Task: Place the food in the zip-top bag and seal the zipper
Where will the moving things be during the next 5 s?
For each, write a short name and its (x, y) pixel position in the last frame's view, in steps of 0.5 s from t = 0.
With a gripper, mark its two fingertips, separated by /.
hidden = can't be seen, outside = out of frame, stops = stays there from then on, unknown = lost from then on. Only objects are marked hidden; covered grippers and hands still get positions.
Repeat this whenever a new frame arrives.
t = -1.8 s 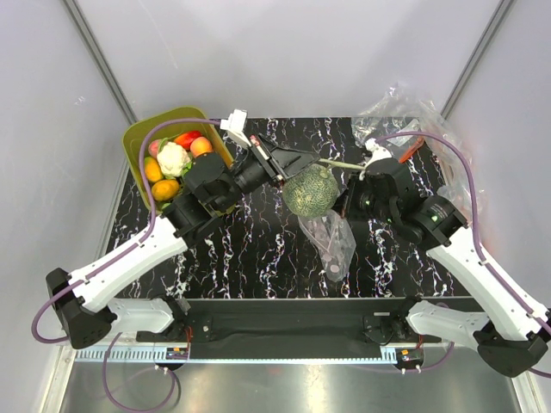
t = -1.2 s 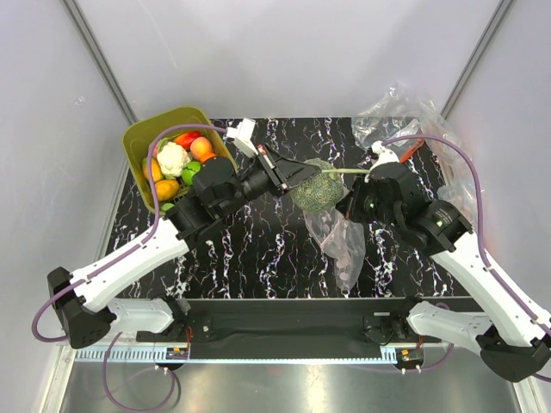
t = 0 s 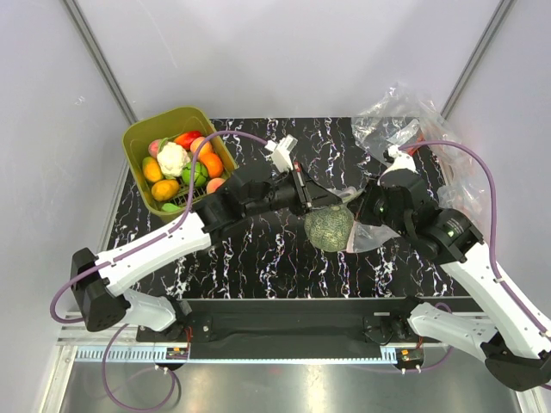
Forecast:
clear zip-top bag with pink zipper: (352, 223) (335, 227) (317, 230) (309, 227) (310, 225) (308, 227) (308, 228) (310, 228) (311, 228) (312, 227) (315, 226)
netted green melon with stem: (330, 227) (314, 229) (299, 230) (298, 227) (302, 228) (301, 232) (301, 234) (305, 234) (307, 234) (308, 234) (312, 233)
robot's left gripper: (340, 200)/(341, 200) (339, 178)/(340, 178) (308, 193)/(308, 193) (300, 200)/(300, 200) (290, 207)/(290, 207) (281, 219)/(281, 219) (288, 205)/(288, 205) (302, 210)/(302, 210) (283, 207)/(310, 215) (266, 216)/(291, 214) (293, 204)/(299, 203)
robot's right gripper: (350, 204)/(350, 204) (326, 204)/(326, 204) (300, 209)/(300, 209) (311, 203)/(311, 203) (319, 201)/(319, 201) (321, 203)/(321, 203) (322, 206)/(322, 206) (323, 204)/(323, 204) stops

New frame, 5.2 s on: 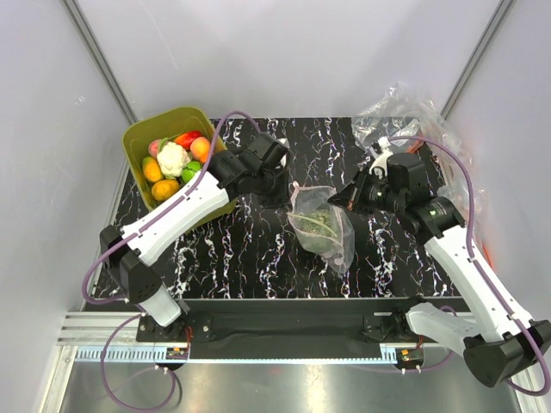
clear zip-top bag with pink zipper: (322, 225) (321, 217) (327, 217) stops
small green striped watermelon: (195, 174) hidden (195, 174) (195, 174) (195, 174) (194, 175) (199, 169) (217, 149) (267, 150) (310, 167) (322, 187)
robot's left gripper: (291, 208)/(291, 208) (286, 182)/(286, 182) (260, 186)/(281, 182) (180, 165)/(207, 148) (169, 179)/(192, 164) (185, 188)/(205, 171) (186, 185)/(205, 169) (193, 155)/(210, 137) (276, 156)/(295, 148) (315, 177)/(337, 174) (313, 182)/(339, 182)
robot's right gripper: (330, 200)/(330, 200) (345, 181)/(345, 181) (346, 189)/(346, 189) (349, 191)/(349, 191) (348, 190)/(348, 190) (345, 190)/(345, 190) stops

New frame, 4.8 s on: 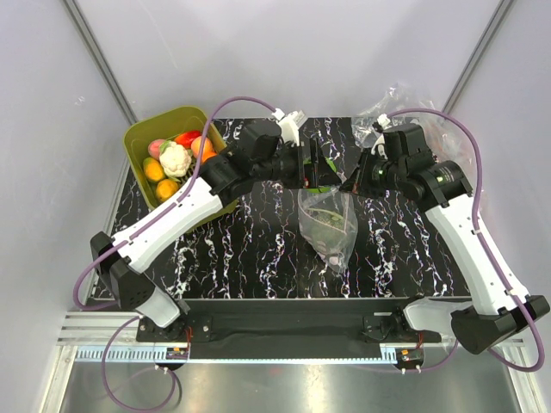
small green striped watermelon: (319, 175) (325, 201) (330, 228) stops
orange: (213, 165) (213, 165) (213, 165) (213, 165) (213, 165) (211, 166) (208, 165) (220, 155) (265, 148) (303, 166) (325, 187)
robot's left gripper: (317, 181)/(340, 180) (312, 183)/(339, 183) (258, 151)/(286, 143) (191, 156)/(215, 140) (189, 170)/(211, 158) (196, 172)/(217, 158) (205, 166)/(214, 160) (205, 155)/(214, 148) (270, 149)/(279, 147) (316, 169)/(325, 170) (316, 188)/(326, 190)

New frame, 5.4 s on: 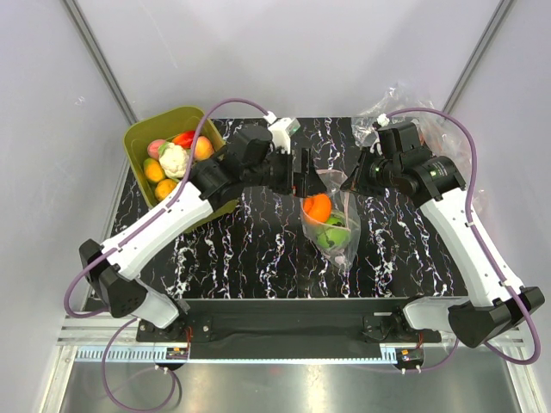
yellow-orange mango: (167, 190) hidden (167, 190) (168, 190) (171, 189) (184, 165) (230, 145) (297, 159) (327, 179) (330, 189) (336, 218)
robot's left gripper: (300, 184)/(325, 188) (232, 152)/(260, 145) (168, 174)/(196, 162) (152, 189)/(179, 180) (168, 202)/(185, 195) (174, 179)/(189, 170) (226, 155)/(239, 149) (287, 176)/(299, 177) (310, 189)/(322, 197) (306, 196)/(319, 207) (304, 191)/(326, 209)

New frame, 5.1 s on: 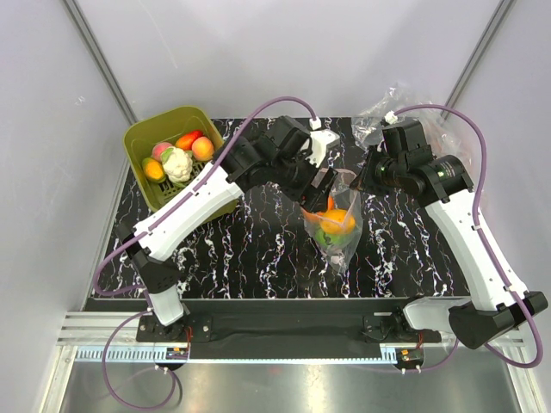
clear zip-top bag with pink zipper: (333, 218) (333, 217) (334, 218) (330, 212) (320, 194) (333, 207) (311, 206) (295, 208) (282, 230) (276, 259) (280, 267)
netted green melon with stem: (331, 232) (332, 232) (332, 232) (328, 228) (314, 213) (338, 227) (309, 226) (286, 225) (278, 241) (272, 267) (275, 273)
small green striped watermelon: (331, 234) (332, 235) (333, 236) (329, 231) (313, 214) (333, 225) (307, 228) (288, 228) (275, 243) (262, 269) (264, 279)
orange: (319, 206) (320, 207) (320, 208) (319, 203) (314, 181) (330, 195) (300, 197) (285, 194) (289, 214) (300, 248) (302, 258)
yellow-orange mango: (337, 222) (340, 224) (341, 225) (338, 222) (330, 208) (344, 203) (322, 203) (305, 208) (295, 230) (290, 267) (292, 282)
robot's left gripper: (304, 191)/(326, 208) (280, 171)/(307, 177) (296, 184)/(310, 187) (314, 190)/(314, 190) (300, 172)/(300, 172) (293, 183)/(293, 183) (296, 178)/(296, 178) (296, 189)/(296, 189) (283, 191)/(283, 191) (284, 221)/(286, 223) (279, 228)/(281, 231)
robot's right gripper: (353, 186)/(353, 186) (353, 186)/(353, 186) (352, 186)/(352, 186) (350, 187)/(350, 187) (353, 182)/(353, 182) (347, 172)/(347, 172) (339, 183)/(339, 183) (328, 199)/(328, 199) (285, 214)/(285, 214) (280, 222)/(293, 218) (315, 221)/(331, 216)

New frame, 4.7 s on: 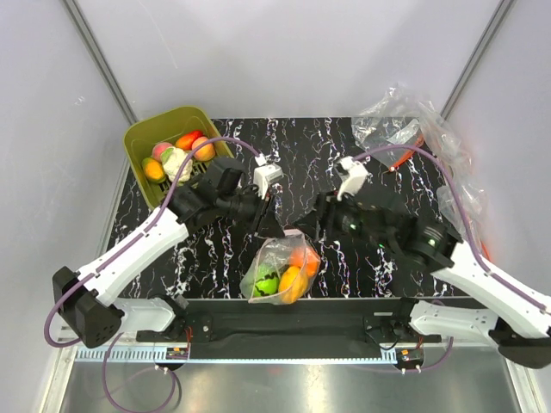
clear zip-top bag with pink zipper: (281, 269) (279, 266) (277, 260) (271, 255) (268, 250) (266, 243) (274, 233) (278, 229) (279, 229) (279, 232) (279, 237)
netted green melon with stem: (275, 274) (275, 273) (273, 271) (270, 268) (267, 263) (267, 257) (278, 248) (283, 243) (285, 241) (287, 244) (289, 250)
small green striped watermelon: (264, 281) (263, 278) (262, 273) (253, 266) (251, 261) (251, 254) (260, 241) (265, 237) stops
orange: (304, 261) (301, 257) (300, 254) (295, 255) (293, 246) (292, 237) (302, 230) (308, 225) (309, 224) (310, 230) (310, 238)
yellow-orange mango: (293, 284) (291, 281) (290, 274) (279, 271) (278, 262) (278, 252) (284, 245) (290, 241) (290, 236) (284, 235) (280, 239)
robot's left gripper: (282, 232)/(284, 234) (278, 226)/(280, 228) (276, 217)/(276, 217) (275, 215)/(275, 215) (272, 210)/(272, 210) (261, 192)/(278, 215) (269, 192)/(288, 219) (276, 195)/(293, 224) (283, 195)/(301, 218) (287, 212)/(287, 212) (286, 219)/(286, 219)
robot's right gripper: (296, 222)/(310, 218) (316, 223)/(330, 217) (308, 224)/(322, 215) (286, 230)/(298, 214) (286, 217)/(286, 217) (290, 208)/(290, 208) (298, 202)/(298, 202) (302, 199)/(302, 199) (303, 198)/(303, 198) (308, 201)/(315, 199) (302, 220)/(310, 209)

